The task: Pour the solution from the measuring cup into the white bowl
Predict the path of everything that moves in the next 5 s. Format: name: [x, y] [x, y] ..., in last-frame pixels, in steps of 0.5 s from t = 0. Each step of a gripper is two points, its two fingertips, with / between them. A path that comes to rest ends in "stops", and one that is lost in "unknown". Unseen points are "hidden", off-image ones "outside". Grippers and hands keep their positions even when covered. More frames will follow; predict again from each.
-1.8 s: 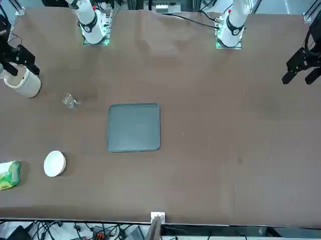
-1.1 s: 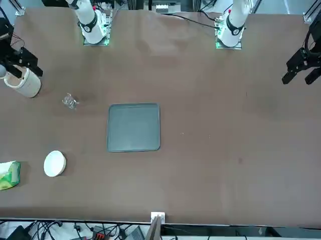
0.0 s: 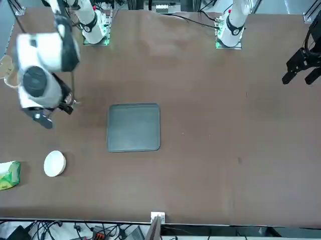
left gripper: [49, 112]/[70, 112] [61, 114]/[78, 109] [67, 113]/[81, 104] [68, 108]/[78, 99] [68, 106]/[76, 96] [67, 106]/[74, 96] [66, 107]/[73, 94] [65, 107]/[72, 94] stops

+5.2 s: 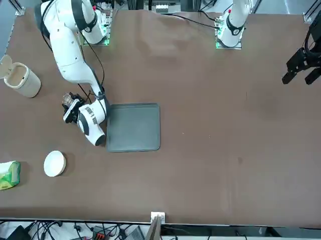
clear glass measuring cup: [69, 101] [69, 106] [66, 115] [59, 127] hidden hidden hidden hidden hidden hidden [55, 155]
left gripper: [63, 105]/[71, 94] [63, 111]/[70, 99] [61, 122]/[66, 107] [55, 138]/[58, 121] [54, 148]/[57, 132] [54, 159]/[55, 143] [54, 167]/[54, 152] [56, 170]/[55, 154] [54, 171]/[54, 154] stops

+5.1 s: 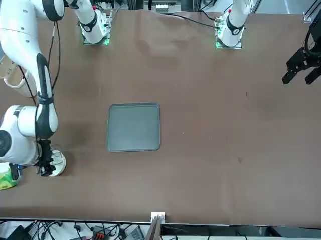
clear glass measuring cup: [55, 155] [54, 157] [51, 159] [45, 161] [45, 160] [50, 155] [54, 150] [59, 138] [62, 127] hidden hidden
left gripper: [54, 169]/[52, 153] [55, 170]/[53, 154] [52, 171]/[52, 155] [46, 173]/[49, 156] [45, 171]/[48, 154] [50, 165]/[51, 149] [55, 160]/[54, 144] [59, 148]/[58, 133] [62, 134]/[63, 119] [66, 123]/[66, 108] [69, 113]/[70, 98]

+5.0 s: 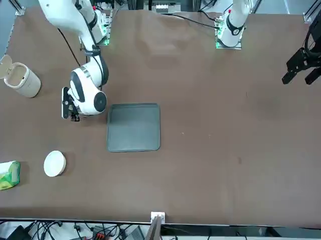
left gripper: [69, 113]/[70, 98] [67, 113]/[68, 99] [65, 113]/[66, 99] [62, 113]/[64, 99] [62, 113]/[64, 99] [60, 112]/[63, 97] [60, 113]/[63, 99] [61, 115]/[63, 101] [68, 117]/[70, 102] [75, 119]/[76, 103] [80, 121]/[81, 104]

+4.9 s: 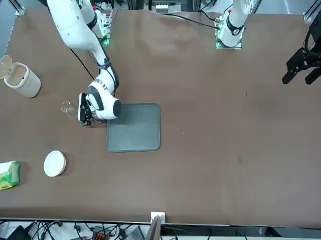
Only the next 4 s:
left gripper: [80, 121]/[81, 104] [74, 122]/[82, 113] [62, 124]/[80, 123] [49, 124]/[70, 124] [38, 114]/[59, 113] [26, 103]/[46, 104] [22, 93]/[42, 94] [18, 83]/[38, 83] [15, 75]/[35, 76]

